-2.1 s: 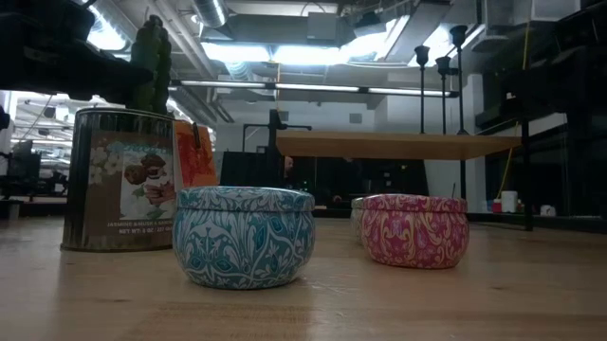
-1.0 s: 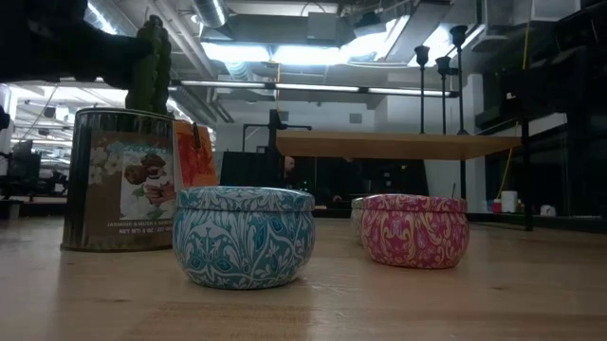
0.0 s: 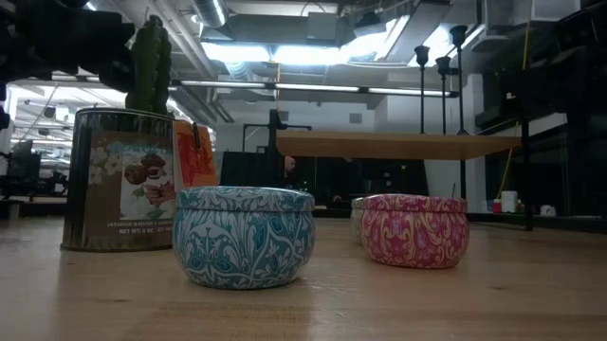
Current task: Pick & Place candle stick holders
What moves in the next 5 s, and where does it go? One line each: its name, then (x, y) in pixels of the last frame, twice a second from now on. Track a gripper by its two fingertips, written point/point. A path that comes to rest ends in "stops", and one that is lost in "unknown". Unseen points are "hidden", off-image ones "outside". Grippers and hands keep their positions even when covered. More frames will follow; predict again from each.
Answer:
pale patterned candle tin: (386, 222) (386, 222) (386, 222) (386, 222) (386, 222) (386, 222) (386, 222) (386, 222) hidden hidden (385, 177)
robot's left gripper: (132, 28)/(122, 21) (145, 47)/(115, 25) (199, 37)/(171, 14) (275, 59)/(250, 26) (341, 90)/(320, 57) (401, 146)/(391, 131) (398, 204)/(390, 206) (398, 228)/(392, 236) (400, 225)/(399, 234) (394, 229)/(395, 237) (387, 210)/(388, 213)

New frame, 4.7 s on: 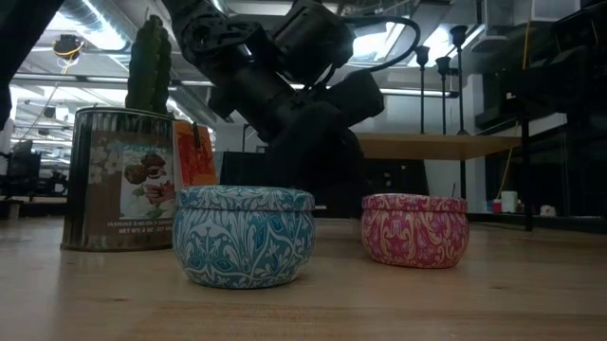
pale patterned candle tin: hidden (385, 177) (379, 94) (361, 55) (344, 76) (335, 99) (327, 115) (321, 124) (315, 129) hidden hidden
robot's left gripper: (393, 227)/(394, 233) (390, 185)/(393, 183) (388, 96)/(390, 80) (361, 72)/(367, 61) (341, 78)/(352, 72) (334, 111)/(346, 107) (325, 123)/(338, 119) (319, 128)/(333, 123) (311, 139)/(324, 135) stops

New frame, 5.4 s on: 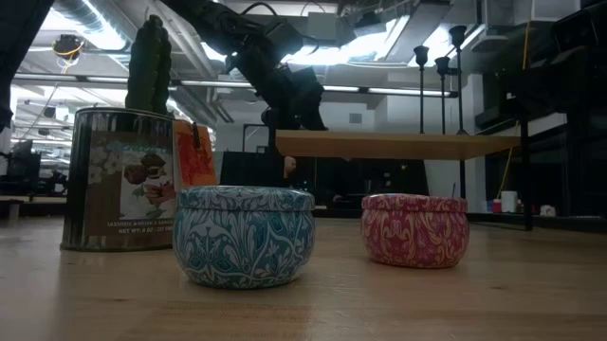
robot's left gripper: (308, 141)/(325, 140) (307, 116)/(322, 113) (309, 107)/(325, 97) (327, 78)/(340, 51) (345, 85)/(361, 57) (369, 150)/(399, 130) (390, 159)/(397, 153) (413, 170)/(403, 163) (439, 220)/(432, 223) (433, 237)/(431, 238) (428, 237)/(438, 235)

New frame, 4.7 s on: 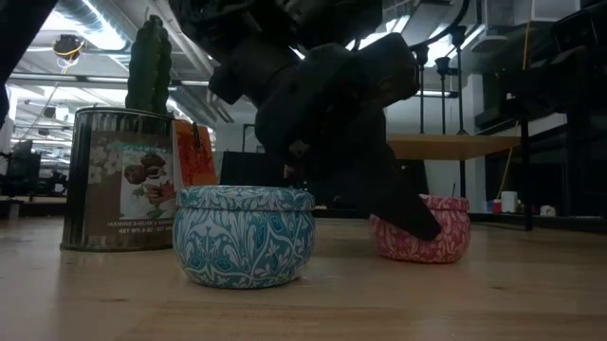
pink patterned candle tin: (420, 229) (412, 224) (415, 134) (392, 78) (369, 61) (356, 61) (347, 61) (362, 97) (352, 117) stops
robot's left gripper: (431, 237)/(434, 237) (422, 229)/(433, 225) (421, 151)/(436, 132) (398, 95)/(412, 70) (368, 72)/(384, 50) (355, 68)/(371, 51) (346, 71)/(361, 57) (360, 106)/(377, 95) (348, 125)/(365, 119) stops

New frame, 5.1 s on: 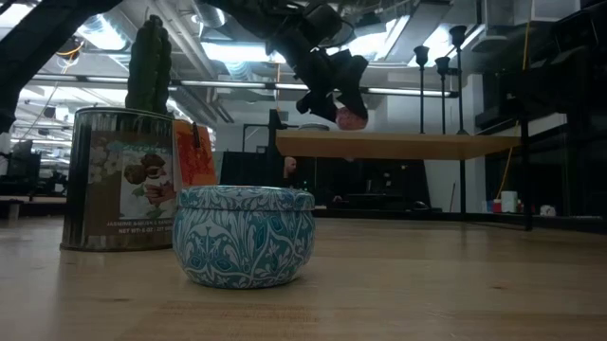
pink patterned candle tin: (352, 117) (356, 119) (351, 126) (345, 132) stops
robot's left gripper: (348, 125)/(366, 118) (353, 131)/(371, 125) (344, 133)/(363, 130) (339, 135)/(358, 133) (339, 135)/(359, 132) (342, 108)/(361, 105) (356, 60)/(374, 51) (361, 32)/(367, 15) outside outside (351, 12)/outside

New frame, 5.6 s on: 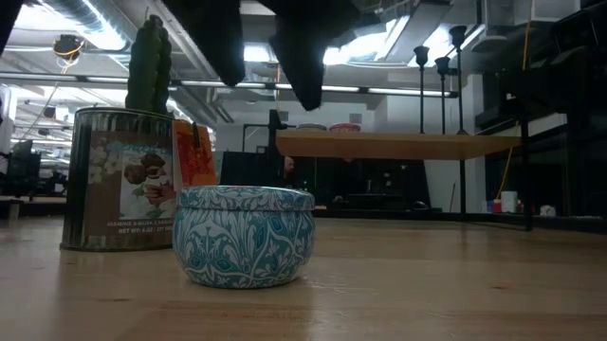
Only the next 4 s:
blue patterned candle tin: (244, 237) (244, 237) (244, 237) (244, 237) (245, 236) (246, 234) (256, 223) (272, 204) (310, 128)
robot's left gripper: (308, 104)/(232, 80) (305, 123)/(194, 109) (294, 160)/(166, 154) (301, 180)/(165, 179) (299, 225)/(147, 225) (301, 224)/(173, 223) (306, 223)/(198, 220) (315, 203)/(226, 196) (338, 136)/(283, 118)

